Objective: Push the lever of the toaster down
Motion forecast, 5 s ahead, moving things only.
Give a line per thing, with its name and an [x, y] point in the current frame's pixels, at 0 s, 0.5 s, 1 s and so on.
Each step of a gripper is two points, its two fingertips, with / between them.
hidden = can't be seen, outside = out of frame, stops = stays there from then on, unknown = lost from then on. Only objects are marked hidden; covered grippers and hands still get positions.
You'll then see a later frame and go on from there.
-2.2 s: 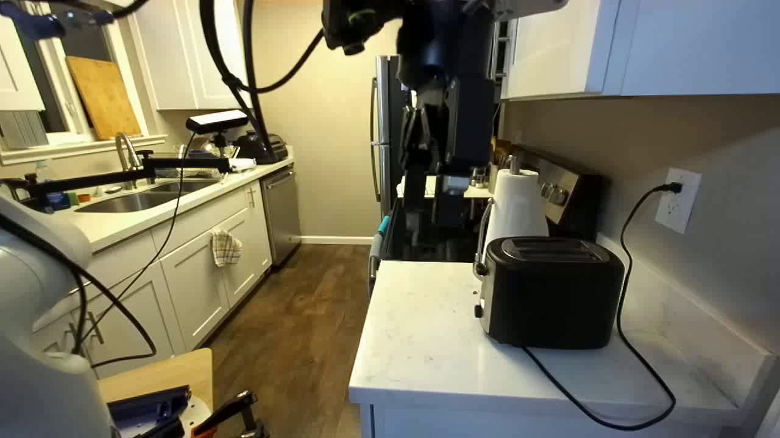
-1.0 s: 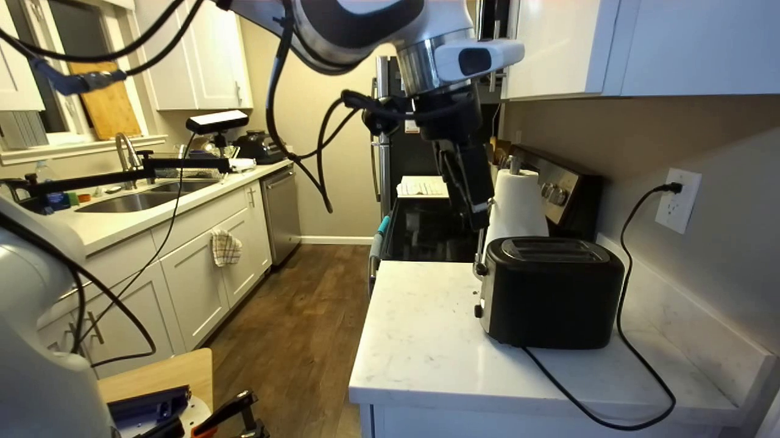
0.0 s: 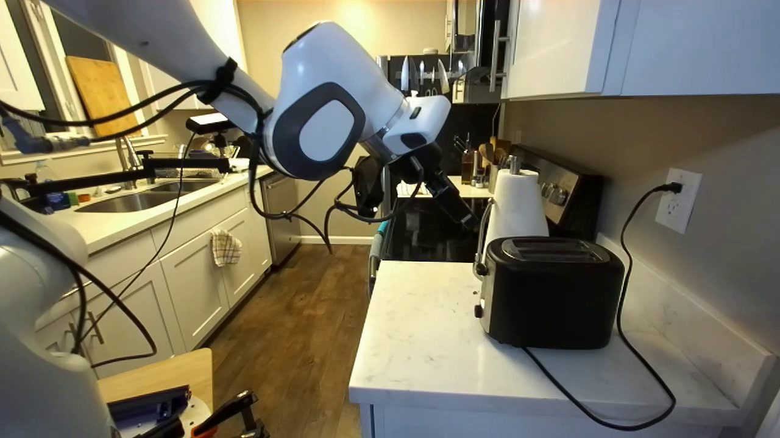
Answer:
gripper: [473, 224]/[455, 199] [473, 224]/[455, 199] [480, 223]/[467, 194] [469, 230]/[465, 215] [460, 225]/[460, 225] [467, 204]/[467, 203] [467, 215]/[467, 214] [459, 238]/[459, 238] [456, 239]/[456, 239] [437, 228]/[437, 228] [440, 231]/[434, 225]

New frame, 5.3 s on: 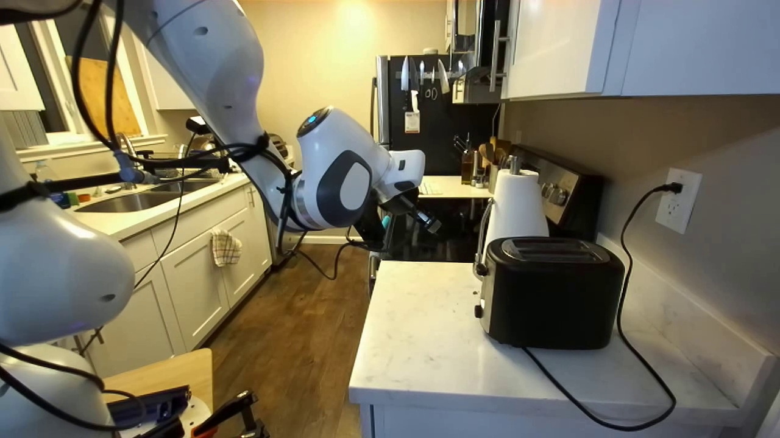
gripper: [440, 231]/[434, 225] [440, 231]/[434, 225] [437, 232]/[424, 219] [441, 258]/[427, 235] [454, 269]/[442, 243] [466, 258]/[458, 241] [471, 249]/[469, 246] [462, 259]/[462, 258] [444, 264]/[444, 263] [454, 270]/[454, 270] [463, 256]/[463, 256]

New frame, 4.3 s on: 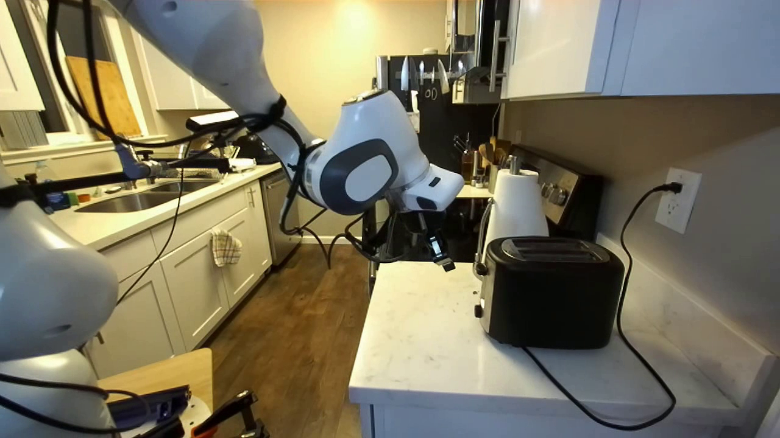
gripper: [450, 268]/[450, 268] [460, 264]/[460, 263] [457, 246]/[457, 246] [465, 253]/[465, 252] [475, 258]/[475, 258] [478, 256]/[478, 255] [484, 259]/[483, 259] [484, 256]/[483, 255] [485, 259]/[480, 251] [468, 255]/[468, 255] [480, 265]/[480, 265]

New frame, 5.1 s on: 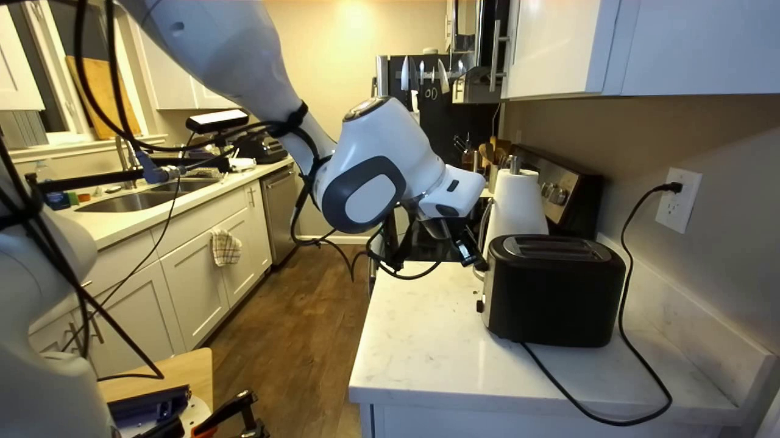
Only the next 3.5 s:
black toaster lever: [483, 265] [483, 265] [482, 270] [481, 277] [481, 288] stops
gripper: [481, 267]/[481, 266] [472, 251]/[472, 250] [477, 253]/[477, 252] [475, 277]/[475, 277] [474, 288]/[474, 287] [474, 293]/[474, 293] [461, 290]/[461, 290] [410, 298]/[410, 298]

